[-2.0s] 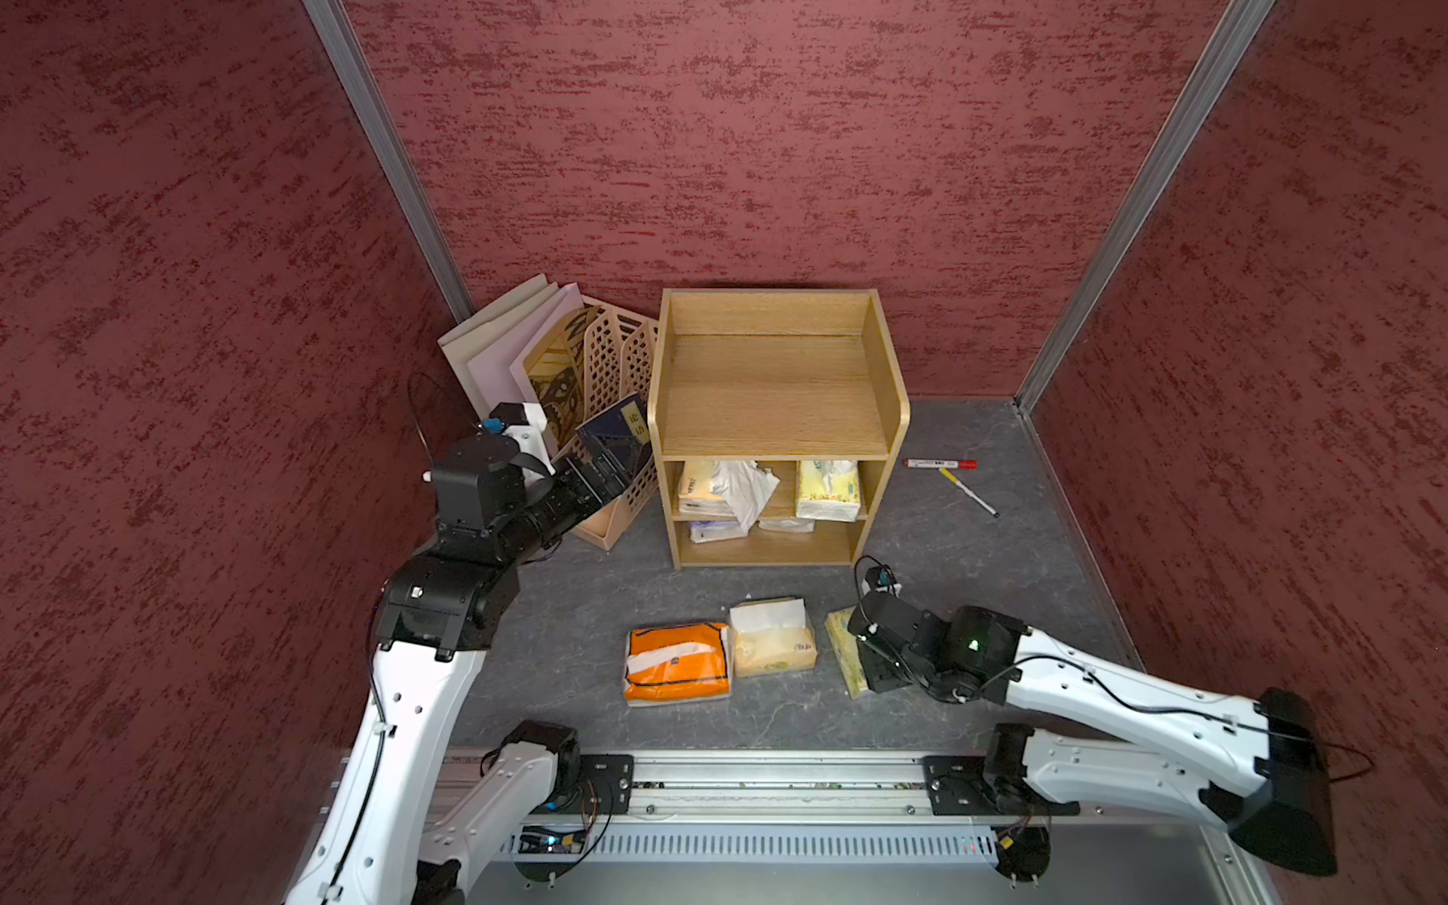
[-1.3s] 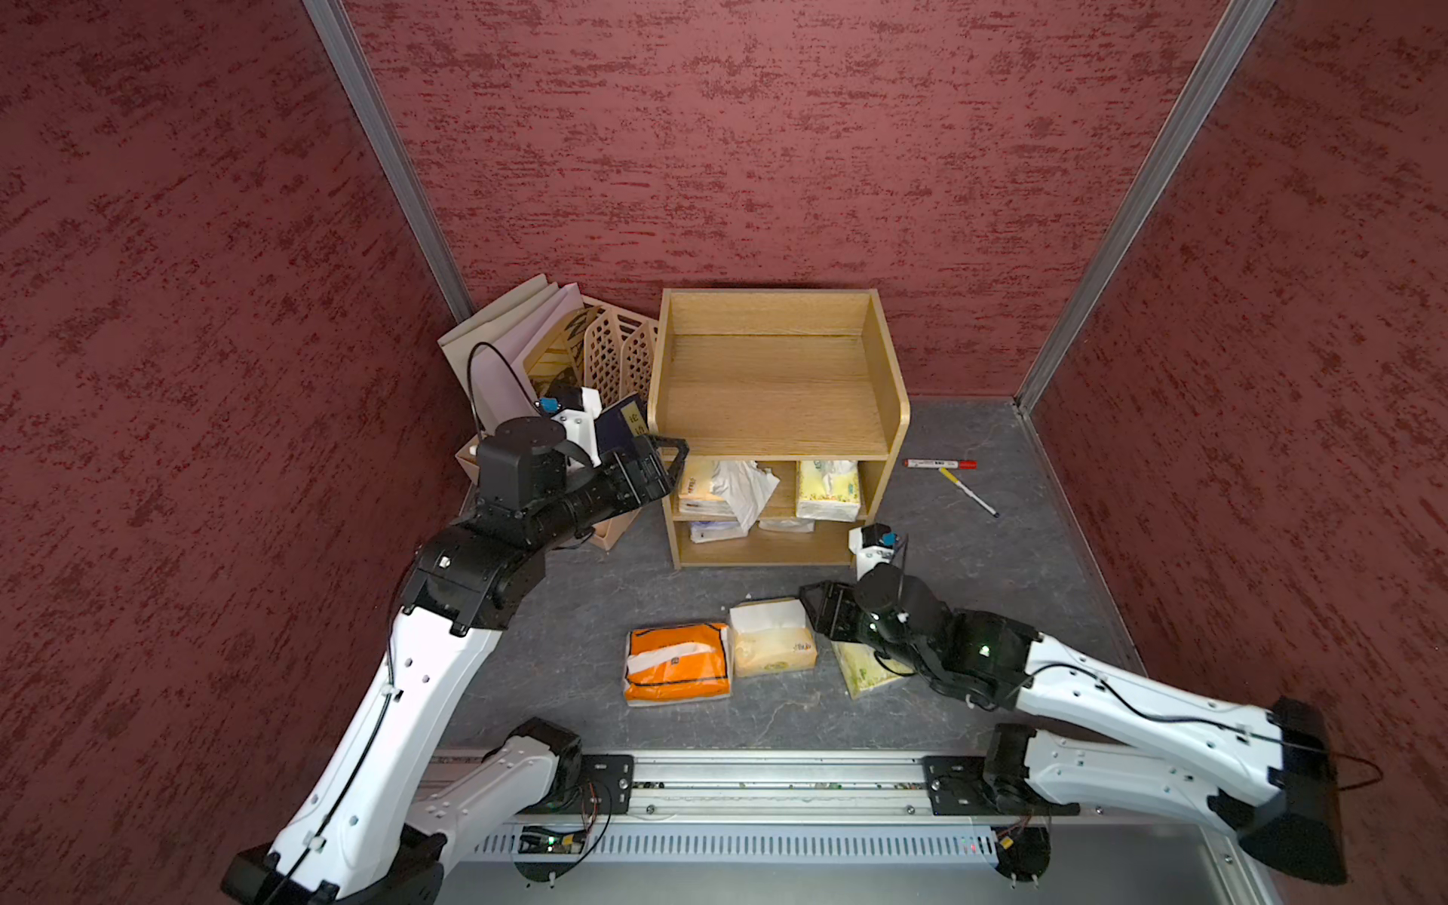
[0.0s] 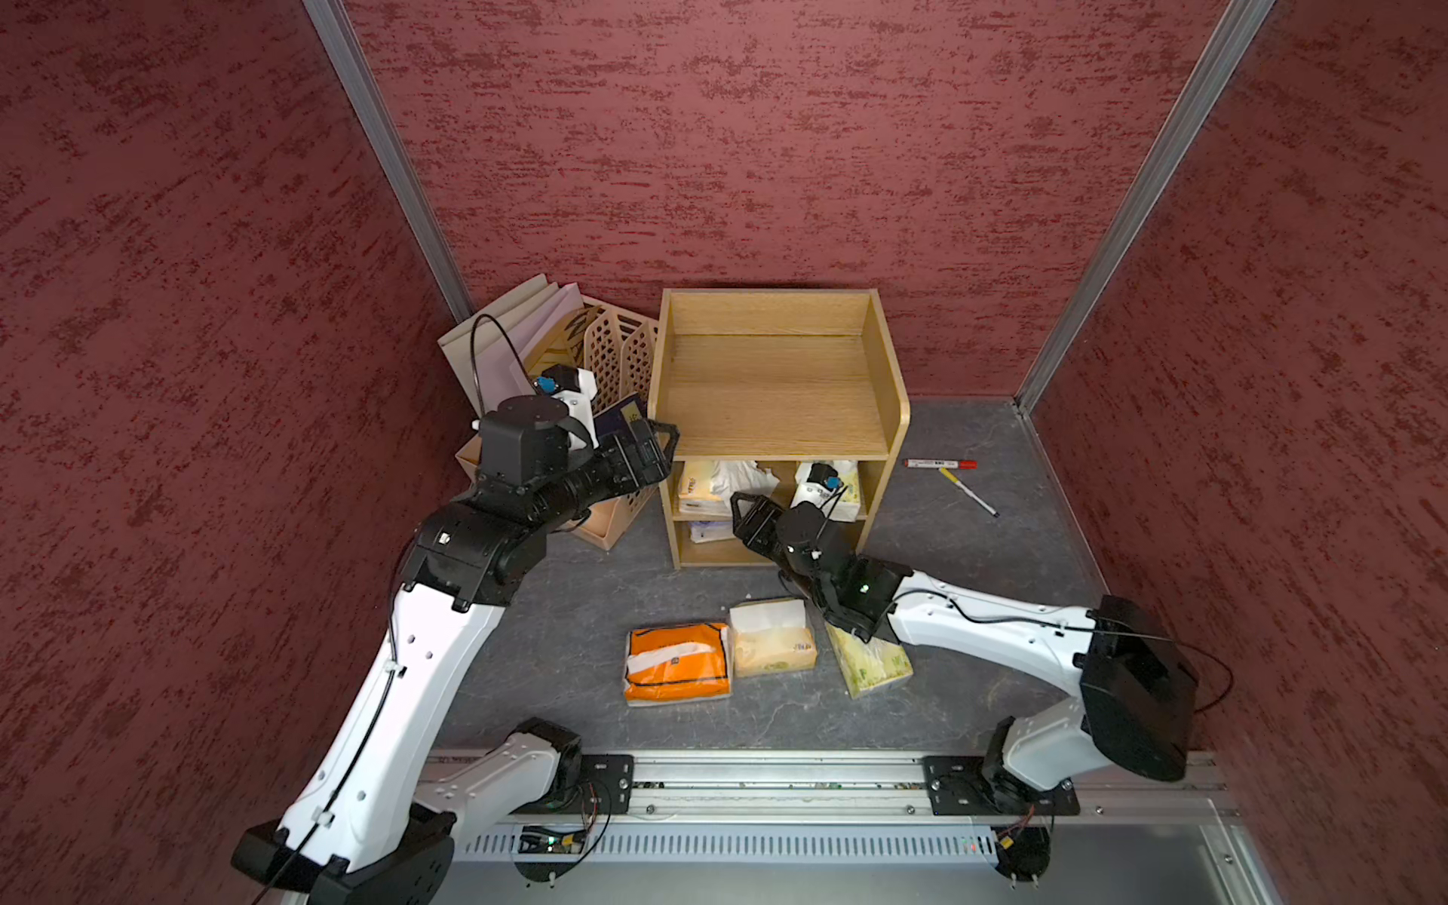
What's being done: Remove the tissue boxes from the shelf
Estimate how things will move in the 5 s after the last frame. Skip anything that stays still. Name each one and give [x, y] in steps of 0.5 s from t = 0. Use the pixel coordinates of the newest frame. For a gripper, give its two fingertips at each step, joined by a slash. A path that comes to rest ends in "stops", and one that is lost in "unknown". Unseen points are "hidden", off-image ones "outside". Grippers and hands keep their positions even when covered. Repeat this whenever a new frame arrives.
robot's right gripper: [737, 495]/[762, 511] [727, 489]/[753, 504] [720, 490]/[731, 495] [729, 500]/[731, 501] [750, 520]/[750, 520] [737, 497]/[754, 501] [746, 498]/[775, 508] [770, 512]/[805, 529] [744, 510]/[780, 533] [737, 513]/[768, 531] [749, 512]/[750, 513]

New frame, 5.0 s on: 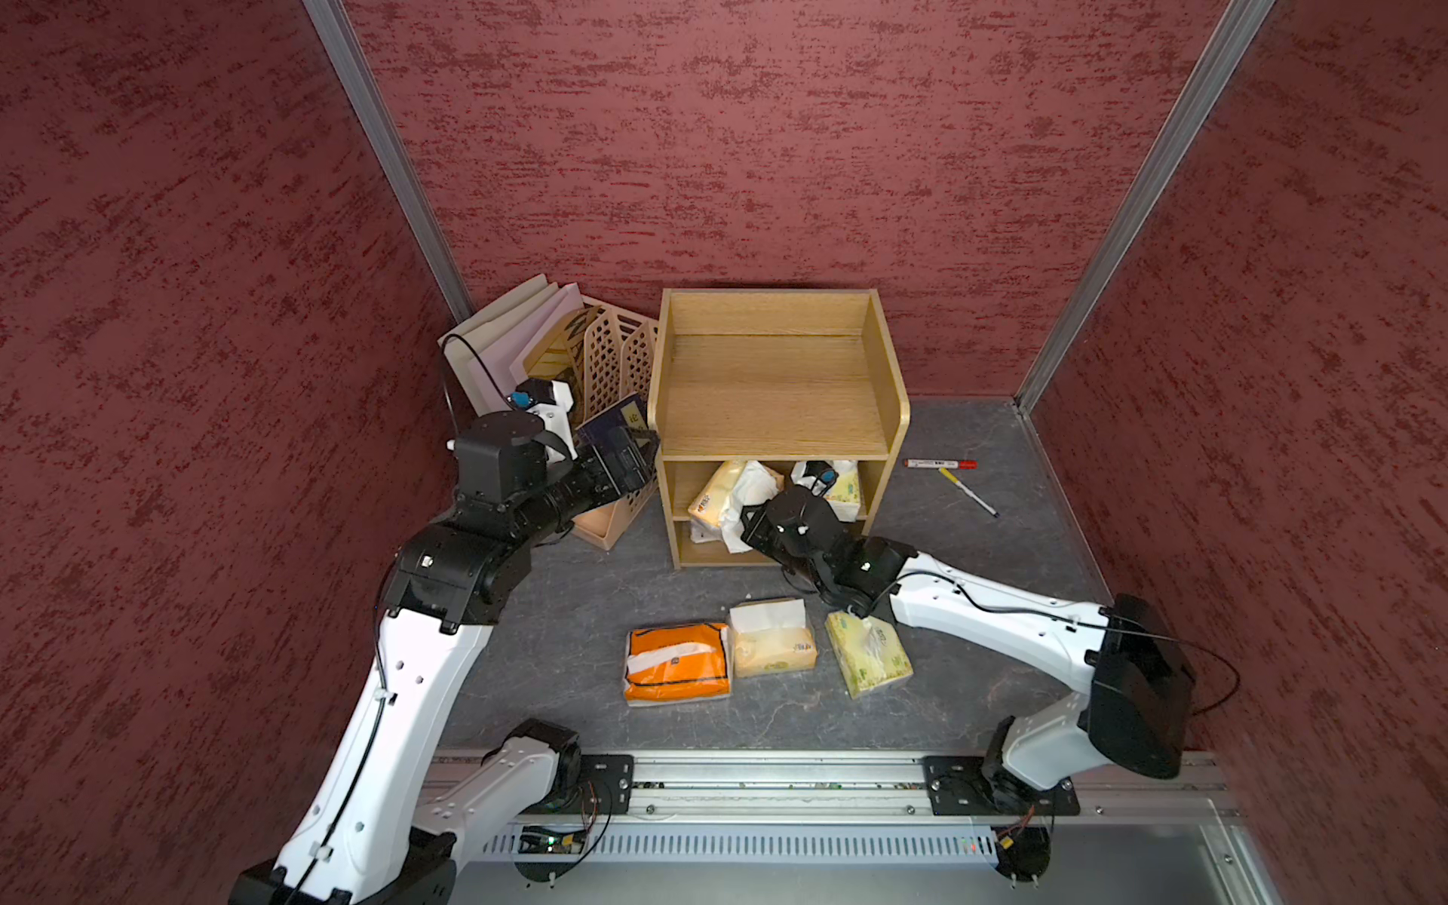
pale orange tissue pack: [733, 500] [743, 504] [746, 538] [847, 605] [954, 630] [963, 618] [940, 602] [930, 599] [941, 610] stops
robot's left gripper: [602, 460]/[656, 437] [590, 455]/[645, 431] [556, 457]/[611, 429] [556, 469]/[608, 439] [587, 464]/[634, 434] [602, 460]/[649, 431] [599, 457]/[647, 427] [602, 448]/[651, 418] [594, 444]/[644, 415] [568, 454]/[621, 426] [561, 457]/[614, 427]
robot's right gripper: [749, 512]/[750, 513] [761, 513]/[765, 515] [762, 542]/[766, 544] [857, 615]/[863, 616] [997, 651]/[1004, 655] [980, 636]/[987, 639] [959, 601]/[965, 604] [940, 600]/[947, 602] [930, 589]/[967, 600] [965, 574]/[1014, 590] [960, 591]/[999, 610]

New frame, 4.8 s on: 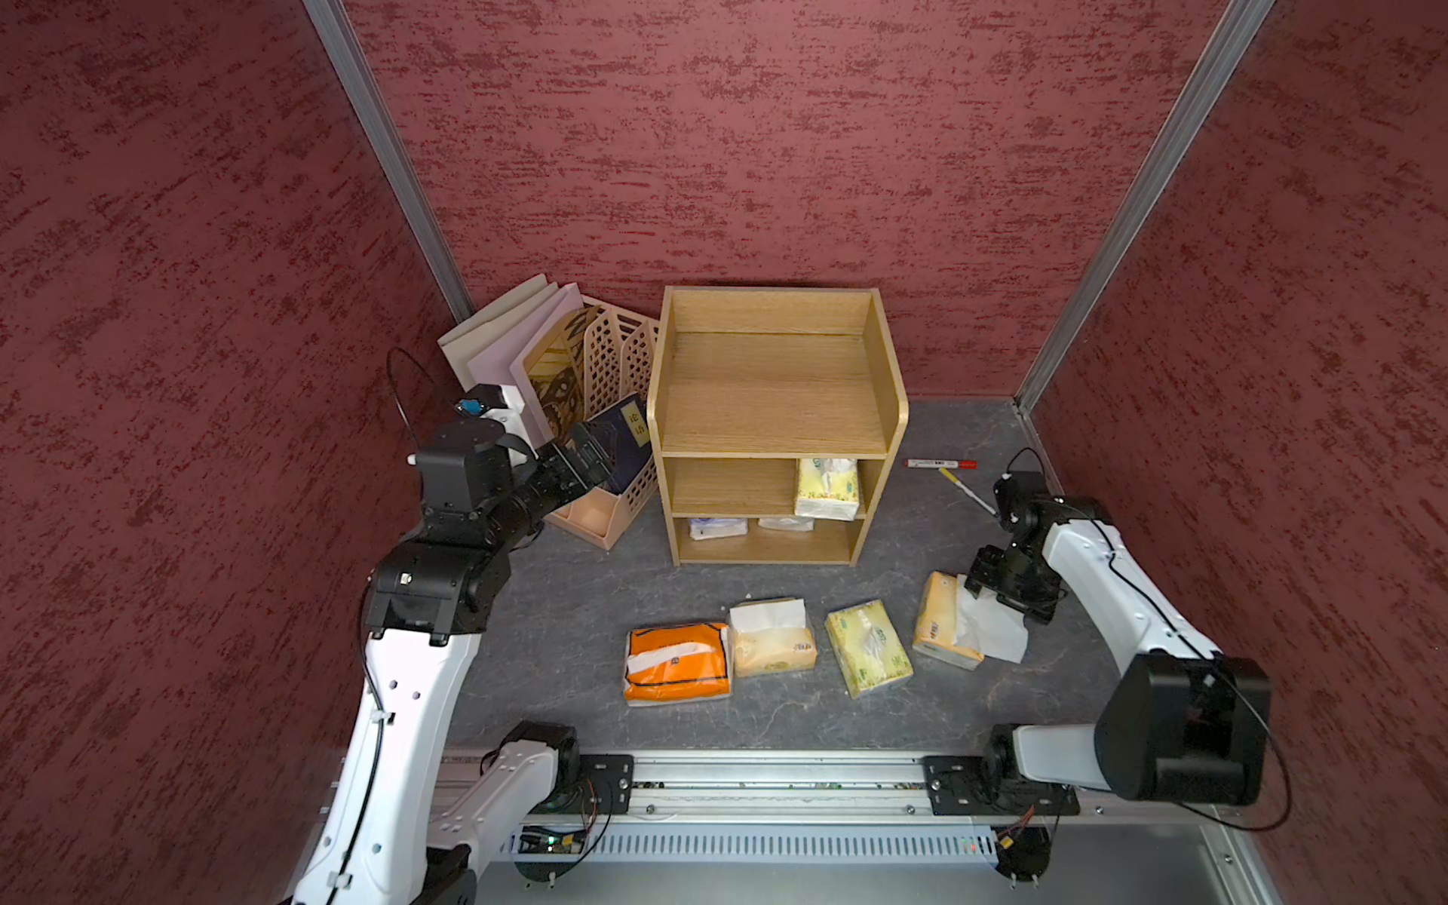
yellow floral tissue pack: [828, 486] [828, 486] [833, 485] [847, 483] [862, 480] [871, 480] [869, 480] [864, 480] [864, 486] [869, 501] [869, 509]
purple tissue pack: [717, 525] [717, 525] [721, 526] [734, 527] [747, 529] [757, 534] stops
wooden shelf: [776, 423] [776, 423] [781, 423] [797, 423] [812, 423] stops
white tissue pack: [785, 523] [785, 523] [789, 522] [801, 520] [812, 518] stops
robot's left gripper: [559, 459]/[612, 429] [562, 457]/[614, 427] [597, 437]/[645, 412] [644, 423]/[690, 403] [698, 430]/[750, 419] [699, 436]/[754, 431] [672, 440]/[729, 434] [666, 438]/[721, 431] [658, 435]/[713, 426] [642, 431]/[696, 420] [630, 429]/[683, 416]
robot's right gripper: [977, 594]/[1022, 615] [942, 577]/[975, 597] [943, 542]/[980, 571] [947, 542]/[979, 574] [923, 541]/[950, 571] [874, 495]/[896, 524] [876, 479]/[896, 509] [871, 484]/[884, 503] [890, 499]/[890, 499] [895, 528]/[895, 528] [898, 538]/[898, 538]

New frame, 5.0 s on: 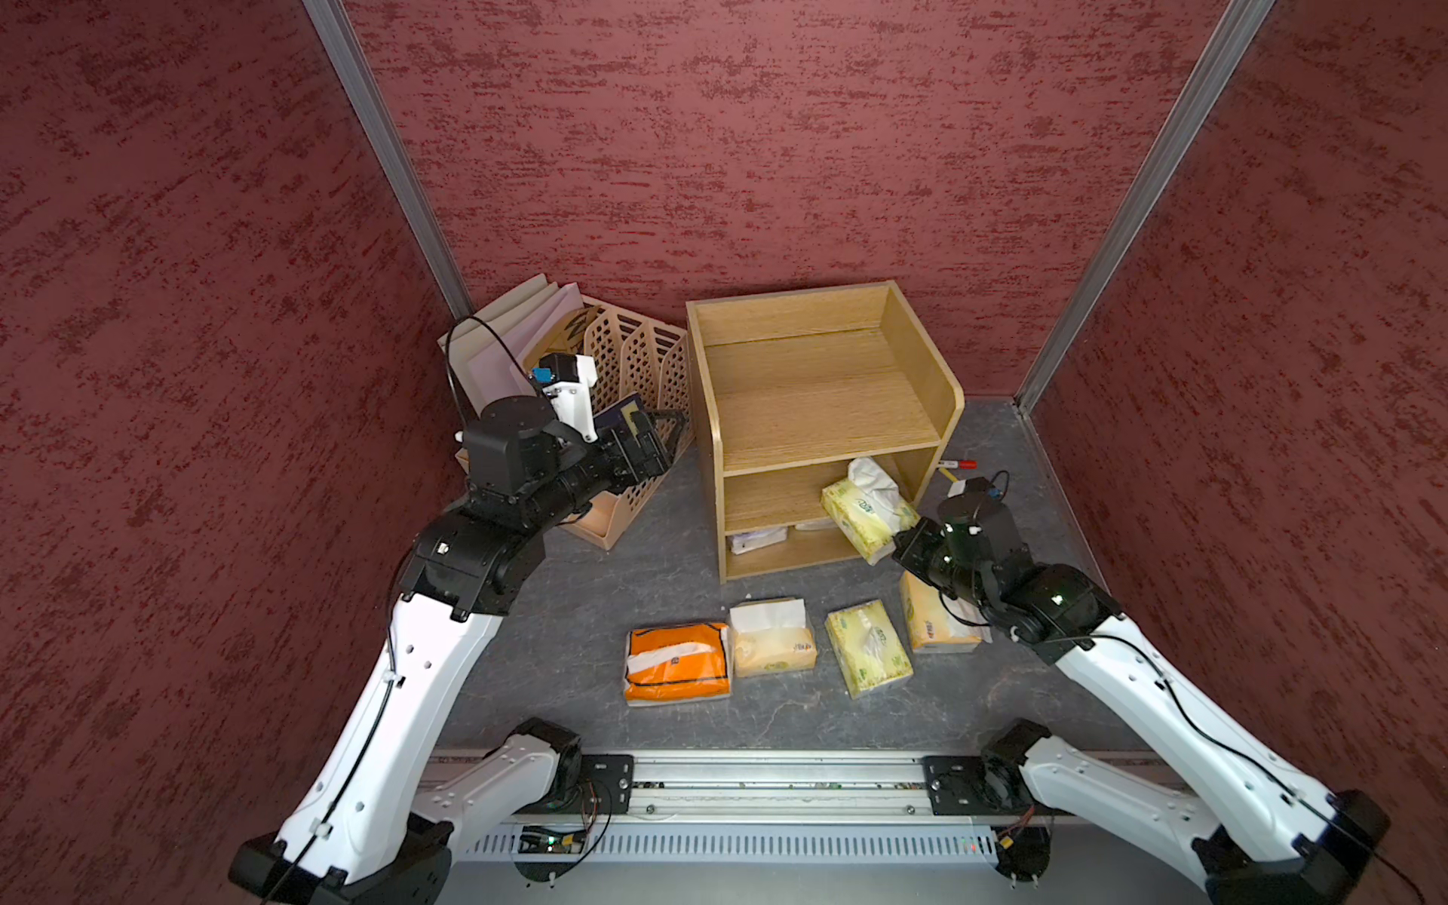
yellow floral tissue pack: [869, 509] [869, 518] [856, 513] [842, 509] [844, 570] [835, 569] [838, 580] [821, 575] [835, 569] [894, 565] [943, 554]
robot's right gripper: [897, 539]/[897, 539] [896, 554]/[896, 554] [867, 557]/[867, 557] [857, 546]/[857, 546] [863, 537]/[863, 537] [844, 546]/[882, 565] [844, 583]/[902, 603] [795, 555]/[845, 572] [816, 546]/[834, 552] [888, 574]/[894, 579] [969, 534]/[973, 541]

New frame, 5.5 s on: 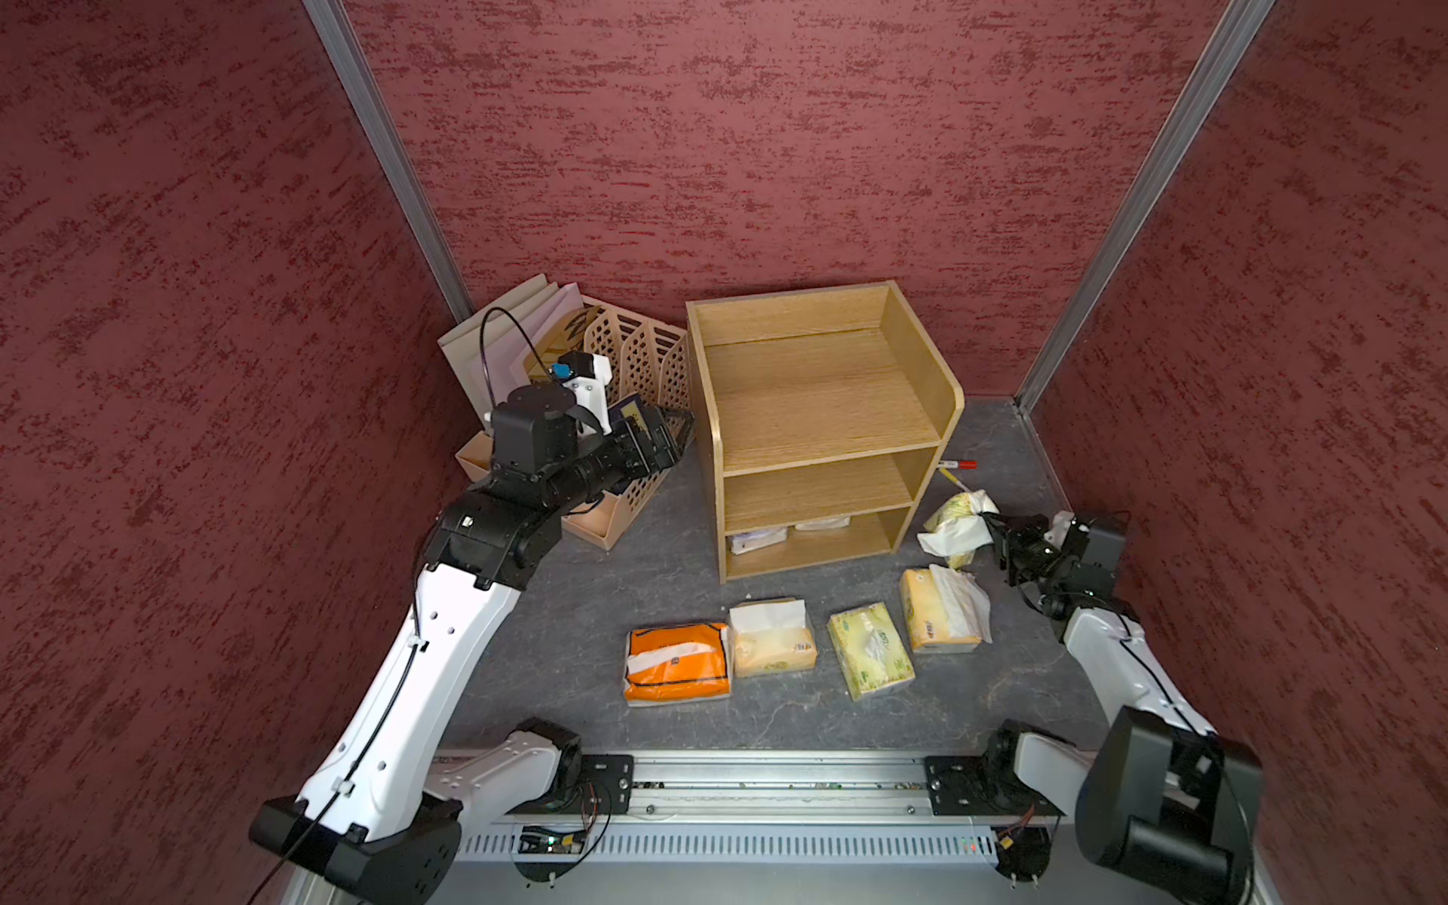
robot's left gripper: [639, 432]/[691, 416] [652, 424]/[706, 407] [652, 422]/[705, 405] [652, 420]/[707, 403] [651, 422]/[707, 405] [663, 415]/[721, 399] [681, 419]/[739, 405] [676, 419]/[728, 399] [660, 394]/[718, 379] [716, 461]/[774, 463] [725, 474]/[783, 467]
robot's right gripper: [983, 515]/[983, 522] [980, 496]/[986, 530] [994, 494]/[1026, 525] [940, 532]/[991, 555] [935, 519]/[975, 535] [1005, 524]/[1036, 546] [1021, 542]/[1051, 568] [985, 546]/[992, 553] [981, 520]/[990, 530] [977, 498]/[1001, 526] [943, 518]/[970, 547]

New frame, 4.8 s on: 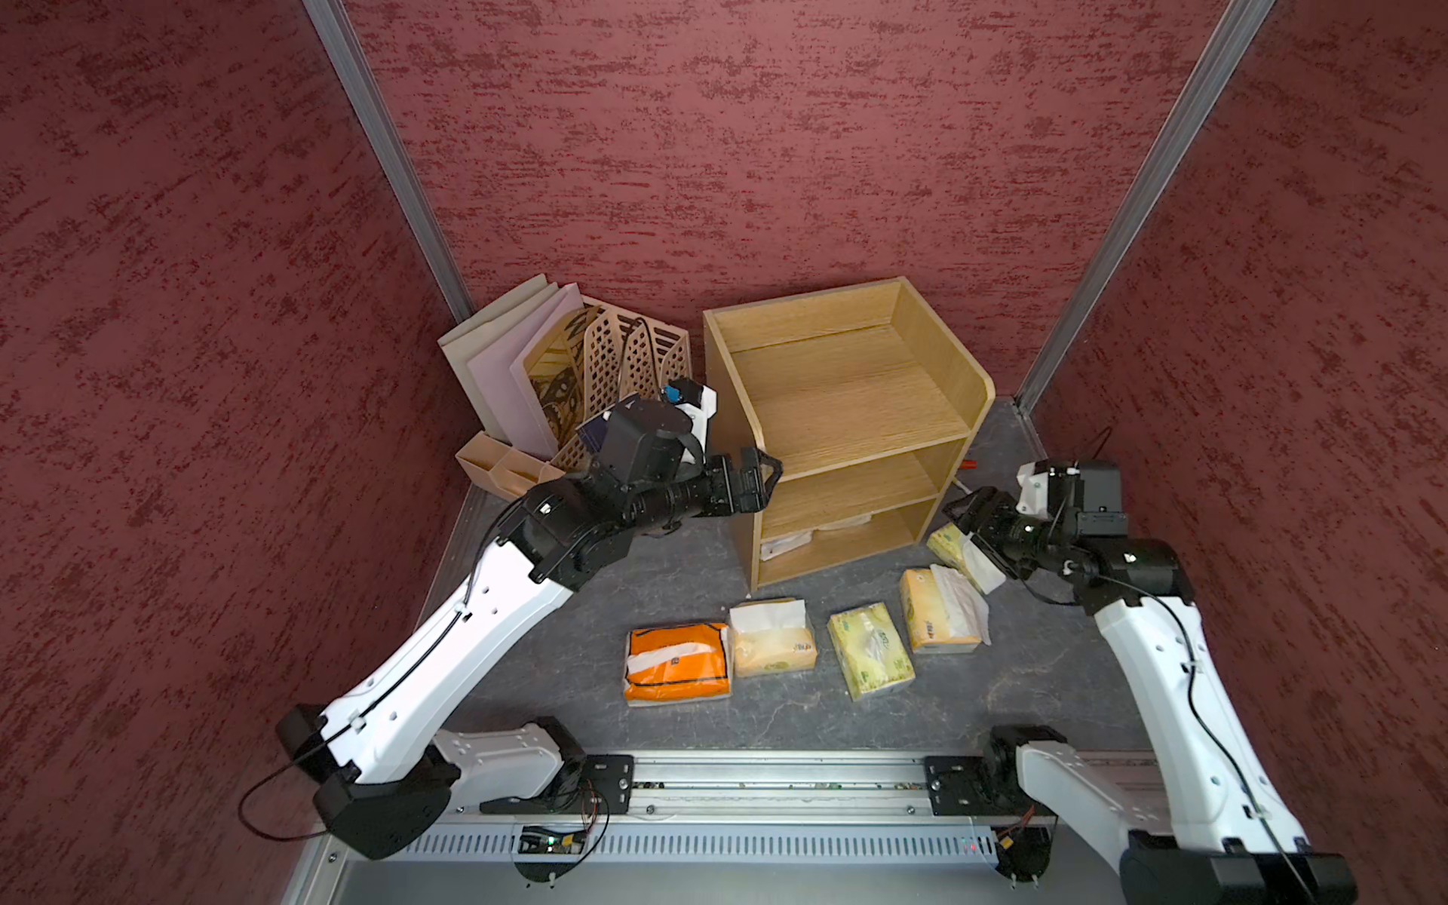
purple tissue pack: [783, 538] [777, 535] [760, 523] [760, 523] [760, 523] [758, 521] [761, 528] [778, 538] [794, 556] [779, 595] [707, 612]
robot's left gripper: [721, 474]/[780, 469] [711, 468]/[766, 458] [690, 447]/[745, 430] [683, 446]/[741, 428] [682, 445]/[740, 427] [678, 442]/[736, 424] [668, 437]/[727, 419] [663, 434]/[722, 417] [644, 426]/[702, 407] [608, 418]/[668, 396] [544, 423]/[604, 393]
robot's right gripper: [946, 508]/[974, 536] [908, 537]/[936, 564] [839, 548]/[860, 573] [799, 525]/[813, 548] [776, 507]/[788, 529] [766, 516]/[771, 523] [777, 530]/[777, 530] [801, 557]/[801, 557] [828, 572]/[828, 572] [833, 612]/[833, 612] [759, 619]/[759, 619]

